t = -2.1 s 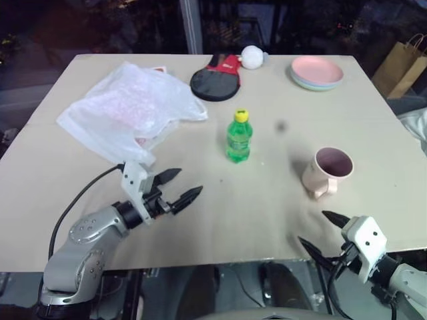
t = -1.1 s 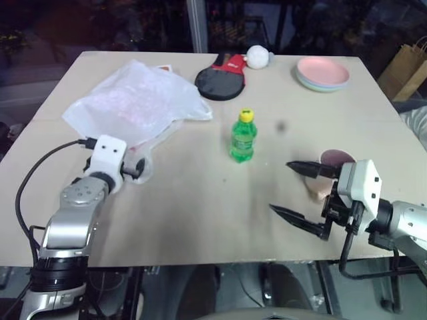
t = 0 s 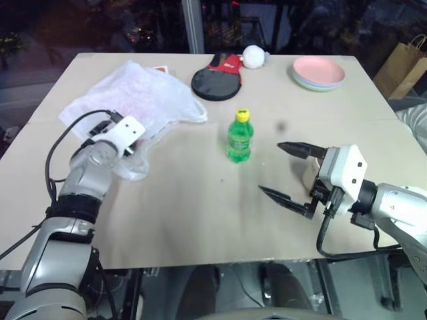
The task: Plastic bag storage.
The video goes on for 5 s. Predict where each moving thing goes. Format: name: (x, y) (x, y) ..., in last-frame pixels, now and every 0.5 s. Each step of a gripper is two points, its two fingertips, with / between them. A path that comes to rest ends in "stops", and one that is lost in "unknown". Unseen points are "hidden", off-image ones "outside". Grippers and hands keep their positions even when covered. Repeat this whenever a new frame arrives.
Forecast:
white plastic bag: (133, 113) (136, 113) (175, 116) (185, 122) (183, 122) (183, 122) (193, 124) (204, 126) (212, 128) (211, 128) (216, 127)
green bottle with yellow cap: (240, 137) (240, 137) (240, 137) (240, 137) (237, 137) (235, 136) (236, 133) (235, 133) (228, 132) (206, 131) hidden
left gripper: (110, 121)/(139, 140) (111, 121)/(141, 141) (171, 113)/(172, 115) (173, 110)/(175, 112) (170, 109)/(171, 111) (169, 109)/(171, 111) (186, 110)/(187, 112) (204, 109)/(205, 111) (216, 108)/(218, 110) (210, 103)/(211, 105) (206, 103)/(208, 105)
right gripper: (258, 186)/(277, 145) (258, 187)/(278, 147) (254, 179)/(274, 140) (241, 130)/(267, 107) (220, 134)/(246, 120) (219, 137)/(242, 126) (220, 133)/(244, 121) (217, 132)/(243, 117) (213, 131)/(240, 113) (211, 130)/(236, 112) (253, 131)/(281, 121)

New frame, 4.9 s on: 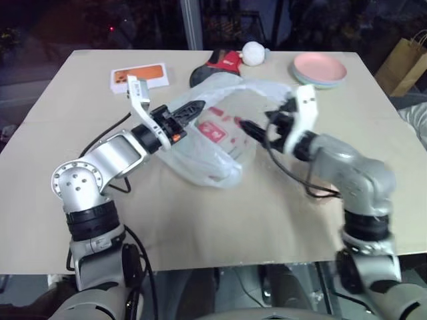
white plastic bag: (216, 127) (218, 130) (220, 130) (220, 130) (217, 129) (213, 128) (213, 130) (214, 132) (210, 133) (206, 135) (206, 127)
pink mug: (328, 172) (328, 172) (328, 172) (327, 168) (284, 152) (229, 131) (225, 127) (222, 125) stops
left gripper: (204, 101)/(206, 103) (215, 112)/(216, 114) (219, 112)/(220, 114) (217, 111)/(218, 113) (215, 105)/(216, 107) (212, 99)/(213, 101) (212, 108)/(213, 110) (213, 112)/(215, 114) (199, 130)/(206, 136) (185, 149)/(198, 157) (175, 149)/(187, 161)
right gripper: (239, 122)/(266, 113) (310, 167)/(344, 149) (326, 187)/(360, 183) (326, 181)/(331, 181) (287, 168)/(293, 166) (235, 146)/(245, 139) (227, 139)/(246, 124) (225, 138)/(252, 115) (242, 134)/(266, 118) (259, 131)/(279, 121) (272, 120)/(286, 113)

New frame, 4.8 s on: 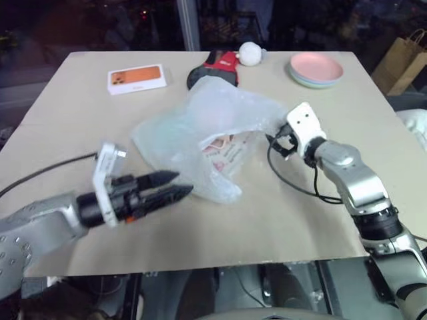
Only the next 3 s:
white plastic bag: (206, 135) (207, 116) (209, 96) (233, 71) (251, 110) (250, 148) (247, 153)
green bottle with yellow cap: (172, 131) (170, 128) (168, 125) (205, 121) (239, 120) (244, 121) (243, 122)
pink mug: (222, 131) (221, 120) (219, 110) hidden (274, 133) (274, 136) (275, 139)
left gripper: (179, 173)/(193, 187) (168, 112)/(178, 122) (156, 50)/(162, 56) (139, 10)/(145, 12) (174, 86)/(184, 86) (184, 154)/(202, 162) (154, 171)/(175, 183)
right gripper: (266, 135)/(282, 127) (281, 98)/(293, 92) (296, 61)/(304, 57) outside (290, 168)/(307, 167) (297, 192)/(319, 179) (318, 221)/(342, 195)

